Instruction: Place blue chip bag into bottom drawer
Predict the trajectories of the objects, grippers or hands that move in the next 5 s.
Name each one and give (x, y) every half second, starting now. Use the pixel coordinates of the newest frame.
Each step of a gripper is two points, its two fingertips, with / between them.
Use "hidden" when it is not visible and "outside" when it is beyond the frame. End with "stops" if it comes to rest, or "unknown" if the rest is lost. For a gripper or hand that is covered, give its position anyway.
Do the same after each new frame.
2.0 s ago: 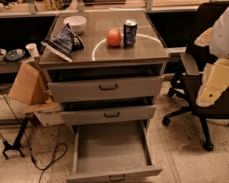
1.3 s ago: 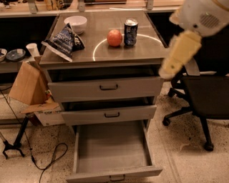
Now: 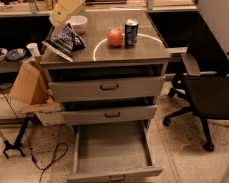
blue chip bag: (64, 43) (64, 43) (64, 43) (64, 43) (64, 43) (64, 43) (64, 43) (63, 43) (65, 42) (69, 41) (78, 37)
robot gripper: (53, 23)/(72, 0) (51, 24)/(71, 0) (44, 31)/(68, 7) (37, 48)/(77, 27) (38, 55)/(78, 35) (42, 57)/(77, 38) (43, 55)/(76, 39) (43, 52)/(73, 38) (50, 50)/(70, 40) (60, 50)/(70, 42) (70, 46)/(79, 40)

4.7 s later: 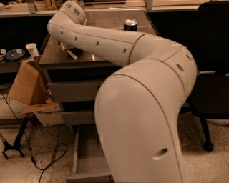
blue chip bag: (72, 40) (79, 36) (82, 34) (90, 41) (99, 63) (106, 84) (109, 100) (110, 114) (113, 124) (117, 132) (119, 138)
robot gripper: (64, 49)/(73, 42) (70, 45)/(79, 39) (72, 43)/(82, 36) (81, 49)/(91, 43) (91, 72)/(100, 65) (100, 93)/(108, 87) (104, 110)/(113, 104) (105, 121)/(113, 117) (108, 129)/(118, 127) (112, 136)/(123, 134) (114, 142)/(125, 139)

